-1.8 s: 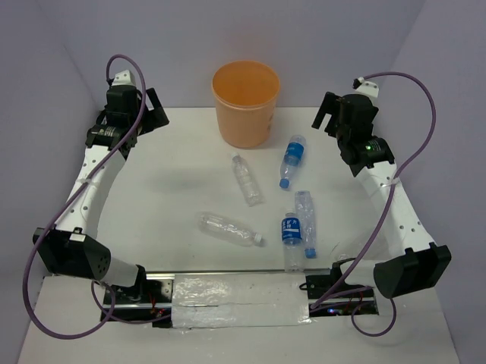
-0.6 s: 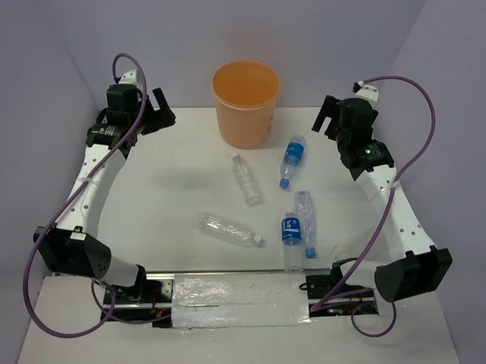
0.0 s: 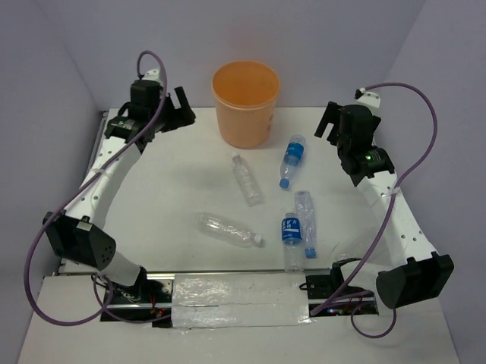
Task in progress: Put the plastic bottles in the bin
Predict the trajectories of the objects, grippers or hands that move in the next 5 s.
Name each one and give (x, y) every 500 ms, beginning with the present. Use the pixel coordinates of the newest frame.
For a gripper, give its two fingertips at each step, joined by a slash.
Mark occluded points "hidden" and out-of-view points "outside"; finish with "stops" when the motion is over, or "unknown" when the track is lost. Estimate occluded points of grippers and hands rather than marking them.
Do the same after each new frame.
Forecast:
small clear bottle with white cap: (247, 180) (247, 180) (246, 180) (232, 148) (221, 85) (226, 58) hidden (235, 113) stops
robot's left gripper: (170, 122)/(195, 116) (220, 159)/(242, 151) (232, 177)/(251, 170) (226, 163)/(242, 159) (204, 50)/(226, 49) (215, 48)/(234, 47) (217, 53)/(242, 49) (213, 81)/(241, 78) (197, 201)/(220, 189) (193, 231)/(212, 213) (206, 237)/(223, 220)
robot's right gripper: (325, 124)/(353, 133) (326, 124)/(355, 133) (326, 125)/(356, 134) (327, 125)/(356, 134) (322, 129)/(350, 138) (319, 140)/(346, 149) (316, 145)/(342, 153) (308, 153)/(333, 162) (302, 155)/(327, 163) (300, 163)/(325, 171) (302, 166)/(327, 173)

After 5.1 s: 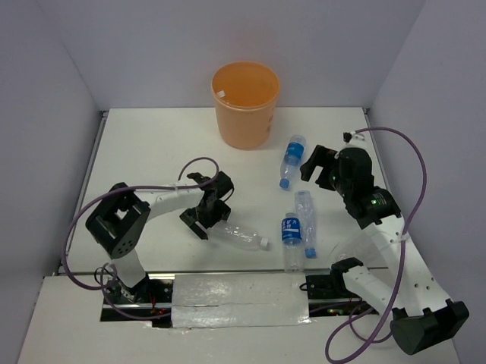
long clear bottle with white cap: (236, 235) (234, 194) (208, 133) (211, 67) (230, 77) (242, 97) (244, 102) stops
bottle with light blue label and blue cap: (292, 160) (292, 160) (292, 160) (292, 160) (292, 160) (292, 160) (293, 124) (294, 75) (285, 43) (262, 55) (249, 88)
robot's left gripper: (207, 238)/(223, 222) (211, 205)/(227, 191) (180, 124)/(198, 110) (171, 49)/(192, 33) (209, 72)/(233, 60) (171, 81)/(198, 66) (153, 127)/(180, 114) (151, 127)/(178, 114) (154, 130)/(182, 118) (150, 135)/(177, 122) (149, 136)/(176, 122)
robot's right gripper: (302, 167)/(327, 174) (302, 167)/(327, 174) (302, 167)/(327, 174) (302, 165)/(327, 172) (306, 164)/(332, 172) (298, 152)/(322, 162) (283, 156)/(303, 163) (295, 137)/(306, 141) (279, 30)/(294, 34) (255, 57)/(268, 59) (247, 71)/(272, 72)

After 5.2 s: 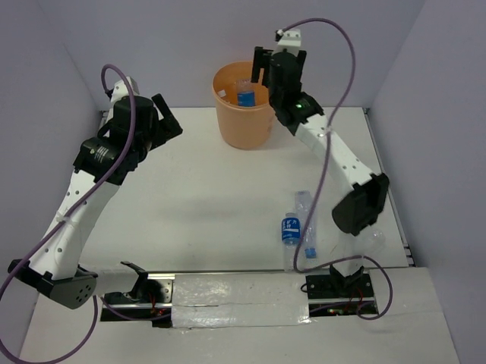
bottle with light blue label and blue cap: (246, 103) (254, 103) stops
clear bottle with blue cap: (306, 223) (306, 223) (307, 223) (309, 221) (312, 216) (317, 158) (312, 70) (265, 49) (251, 100) stops
bottle with dark blue label and white cap: (292, 241) (292, 241) (292, 241) (289, 241) (280, 240) (269, 239) (262, 238) (259, 237) (255, 237) (246, 236) (237, 236)
robot's left gripper: (149, 135)/(176, 122) (154, 132)/(181, 119) (161, 133)/(187, 120) (162, 133)/(189, 121) (163, 133)/(190, 122) (164, 133)/(190, 121) (163, 134)/(190, 123) (163, 137)/(190, 127) (163, 139)/(190, 129) (171, 141)/(197, 133) (213, 199)/(238, 203)
robot's right gripper: (260, 64)/(287, 66) (301, 159)/(326, 164) (297, 199)/(319, 205) (299, 204)/(317, 208) (308, 202)/(320, 205) (323, 141)/(335, 144) (319, 50)/(332, 55) (267, 31)/(279, 35) (248, 65)/(269, 69) (283, 54)/(311, 61) (313, 134)/(340, 142)

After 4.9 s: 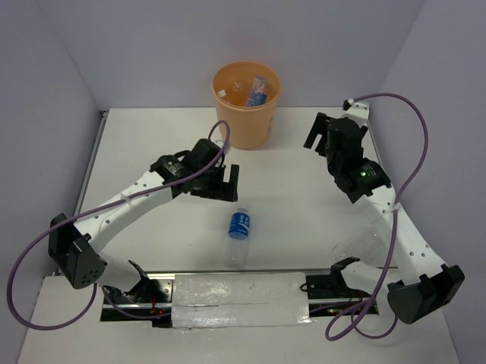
bottle with dark blue label and white cap: (238, 236) (229, 236) (222, 235) (220, 234) (218, 197) (223, 92) (228, 67) (238, 82) (238, 94) stops
robot's left gripper: (211, 194)/(236, 198) (224, 217)/(248, 224) (217, 217)/(241, 226) (213, 217)/(235, 226) (219, 206)/(236, 214) (204, 64)/(224, 63) (217, 45)/(237, 45) (222, 65)/(246, 63) (212, 66)/(238, 64) (194, 123)/(221, 124) (188, 137)/(215, 140)
robot's right gripper: (313, 132)/(339, 140) (313, 134)/(339, 142) (311, 134)/(338, 142) (309, 134)/(335, 142) (309, 131)/(336, 139) (318, 124)/(347, 132) (313, 124)/(341, 131) (310, 127)/(337, 133) (307, 136)/(334, 143) (344, 187)/(364, 208) (352, 224)/(364, 246)

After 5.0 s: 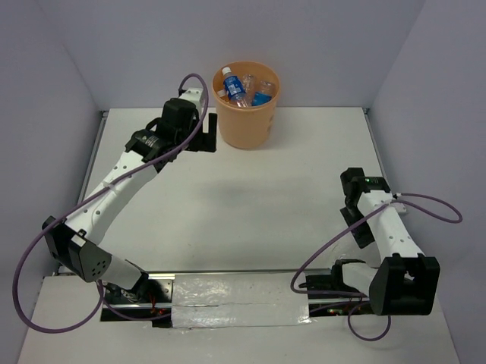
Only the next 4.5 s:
wide clear bottle: (360, 247) (357, 247) (351, 246) (338, 237) (325, 184) (288, 83) (265, 63) (260, 87) stops
robot's left gripper: (188, 137)/(215, 140) (191, 136)/(218, 139) (196, 134)/(223, 138) (196, 135)/(223, 139) (187, 134)/(215, 135) (153, 124)/(184, 118) (146, 137)/(176, 129) (147, 137)/(177, 130) (156, 139)/(185, 134) (149, 128)/(179, 124)
robot's right gripper: (352, 226)/(364, 247) (356, 232)/(367, 252) (353, 229)/(364, 250) (338, 227)/(351, 246) (320, 159)/(335, 173) (278, 45)/(298, 54) (244, 56)/(263, 63) (242, 82)/(261, 87) (239, 70)/(265, 75) (315, 55)/(344, 68)

